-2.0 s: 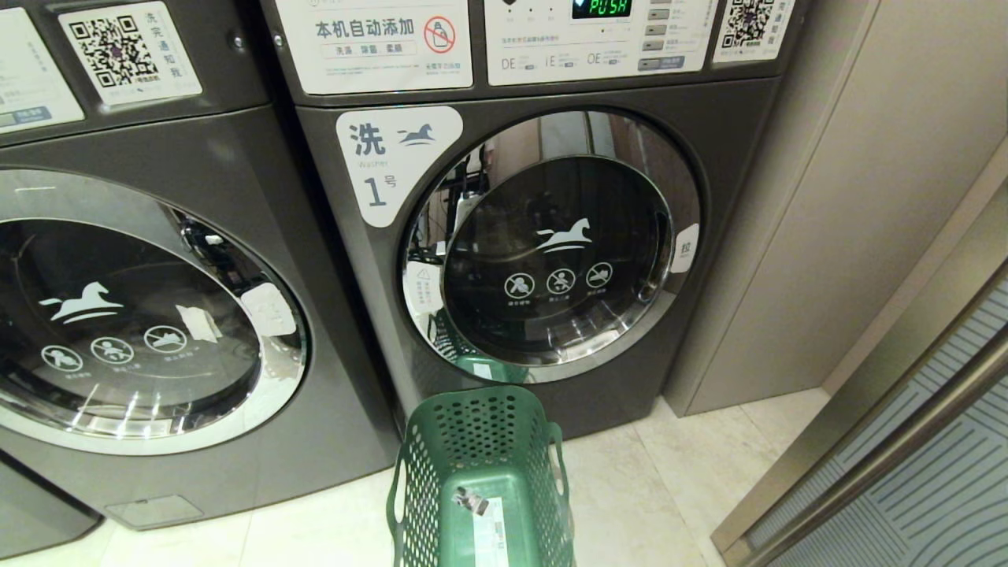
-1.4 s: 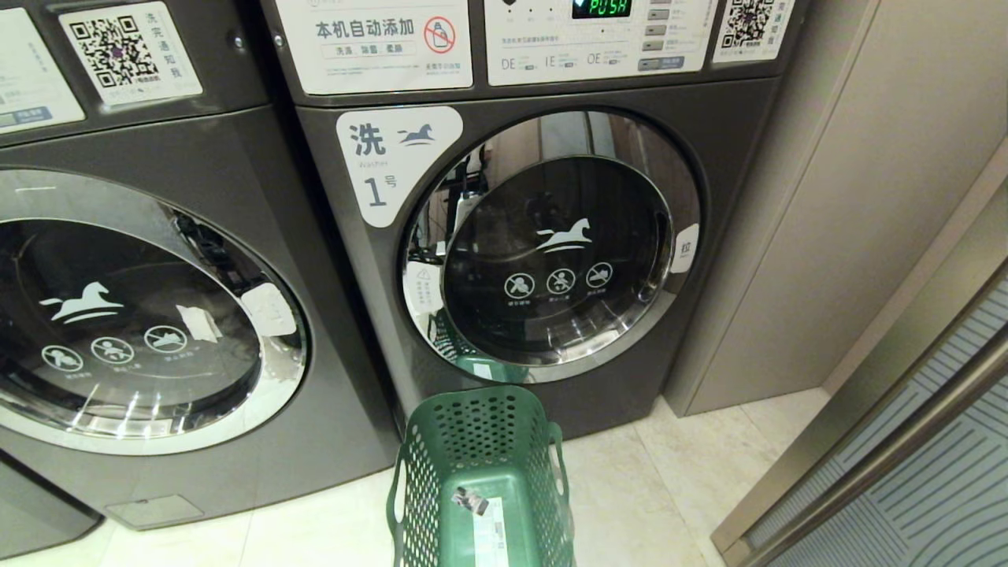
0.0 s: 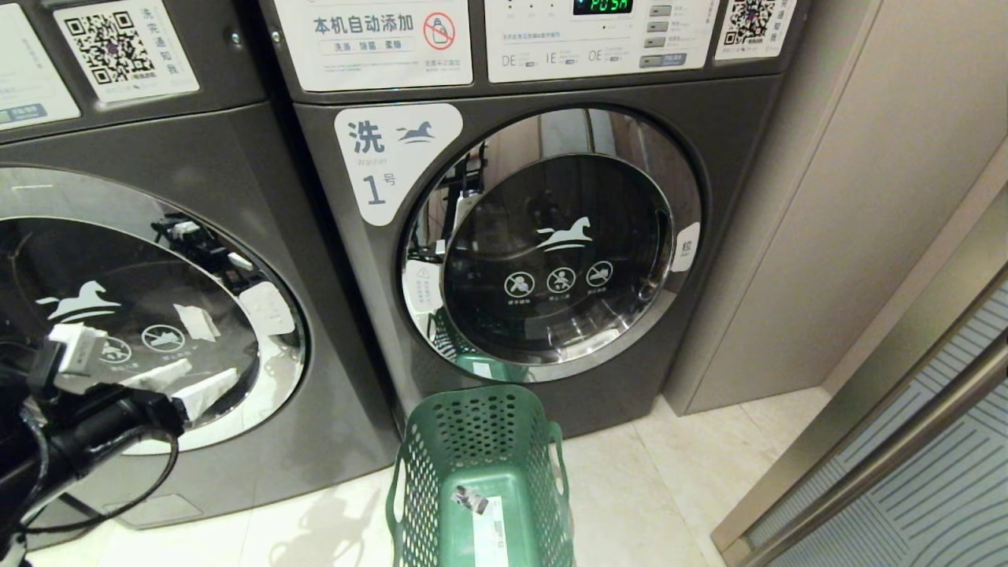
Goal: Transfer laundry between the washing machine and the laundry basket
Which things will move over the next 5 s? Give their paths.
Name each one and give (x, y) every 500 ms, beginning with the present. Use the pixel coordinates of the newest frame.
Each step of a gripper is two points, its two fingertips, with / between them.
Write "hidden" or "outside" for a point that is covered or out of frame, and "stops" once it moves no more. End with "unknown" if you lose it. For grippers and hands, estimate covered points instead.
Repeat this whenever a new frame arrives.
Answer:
left gripper: (189, 364)/(236, 373) (211, 336)/(253, 351) (230, 327)/(271, 342) (249, 320)/(290, 334) (250, 318)/(290, 335) (239, 318)/(278, 332) (232, 312)/(271, 328) (246, 309)/(290, 323) (253, 307)/(300, 320) (258, 307)/(304, 320) (260, 312)/(305, 326)

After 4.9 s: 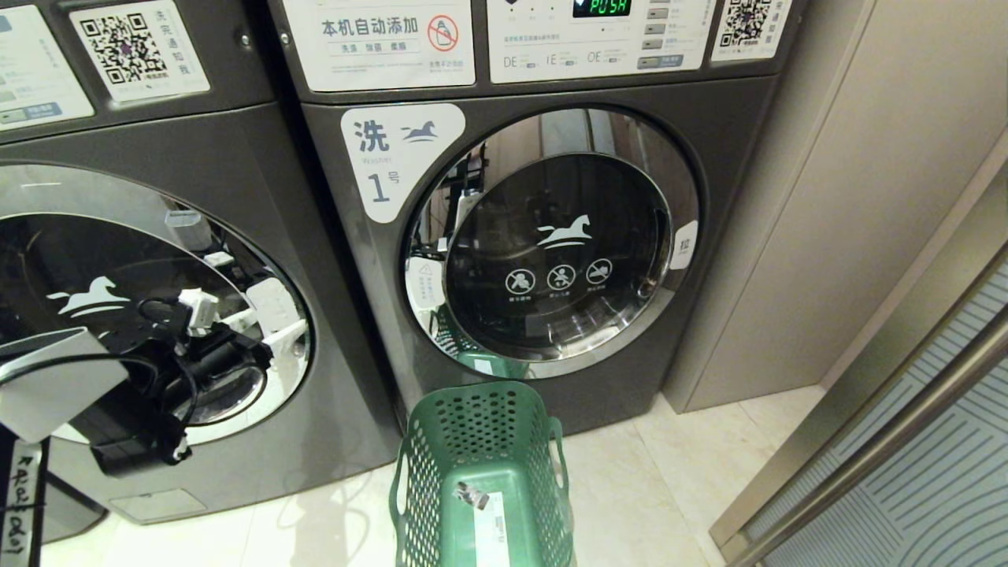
left gripper: (260, 310)/(306, 324) (260, 321)/(303, 333) (262, 319)/(304, 331) (264, 313)/(308, 325) (269, 309)/(311, 320) (264, 310)/(308, 320) (260, 310)/(306, 320) (256, 314)/(302, 324) (241, 329)/(293, 342) (209, 323)/(249, 335) (183, 326)/(214, 339)

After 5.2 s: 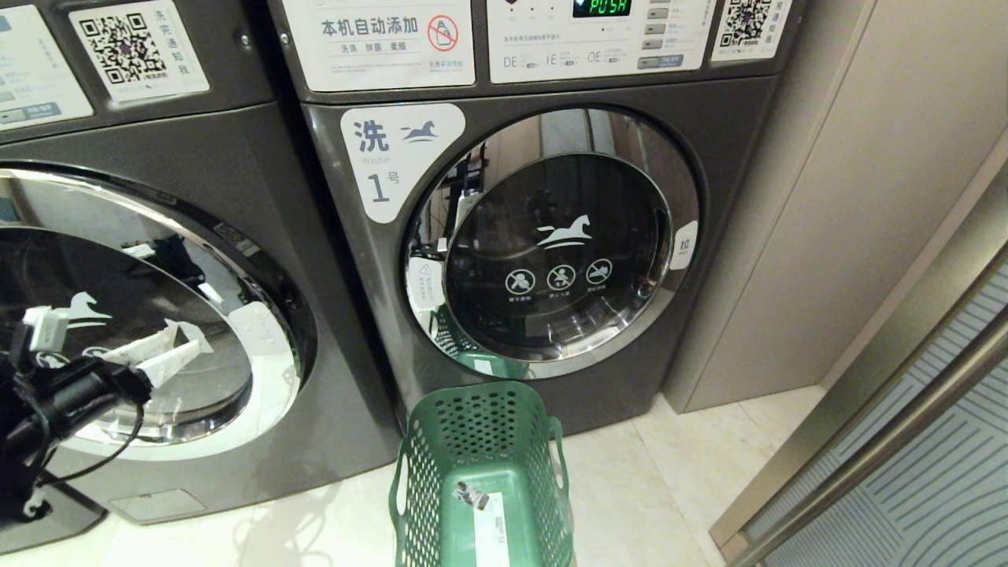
round washer door with chrome rim: (99, 318) (83, 337) (64, 374) (45, 411) (27, 439) (13, 461) hidden hidden hidden hidden hidden
left gripper: (173, 329)/(202, 343) (145, 348)/(180, 359) outside outside outside outside outside outside outside outside (2, 469)/(19, 474)

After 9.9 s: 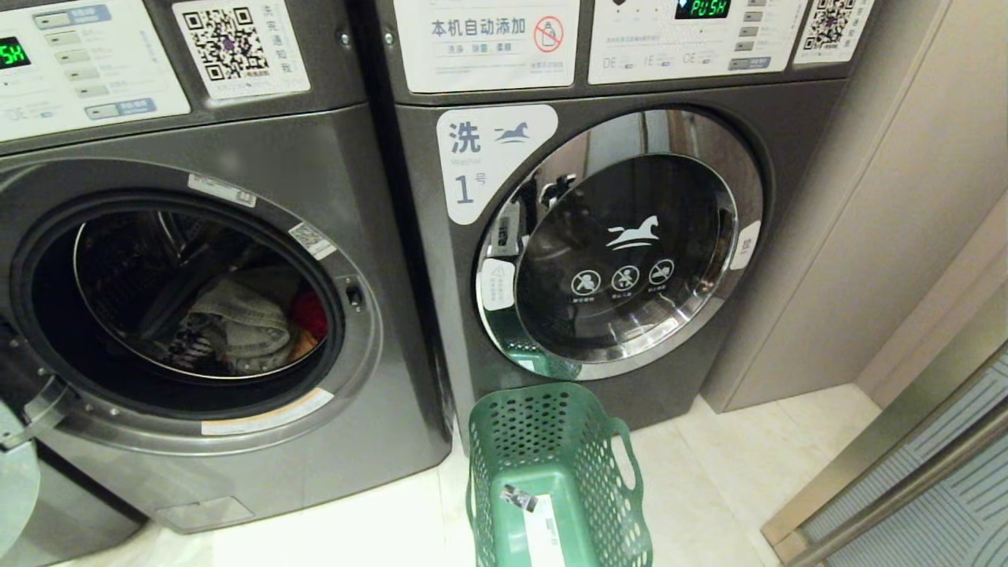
round washer door with chrome rim: (8, 485) (18, 447) (113, 354) (169, 339) (195, 335) (169, 375) (148, 406) (144, 409) (131, 409) (104, 407) (91, 409)

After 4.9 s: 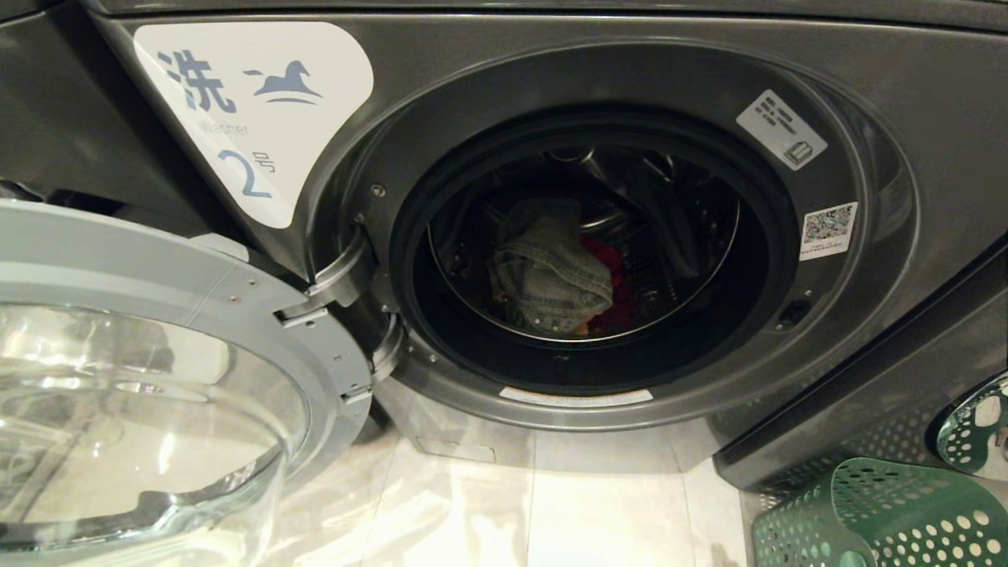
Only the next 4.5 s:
right gripper: outside outside (742, 498)/(743, 484) (643, 438)/(650, 426) (582, 369)/(588, 359) (575, 341)/(582, 331) (565, 314)/(576, 306) (560, 309)/(580, 296) (558, 309)/(584, 294) (557, 309)/(588, 293)

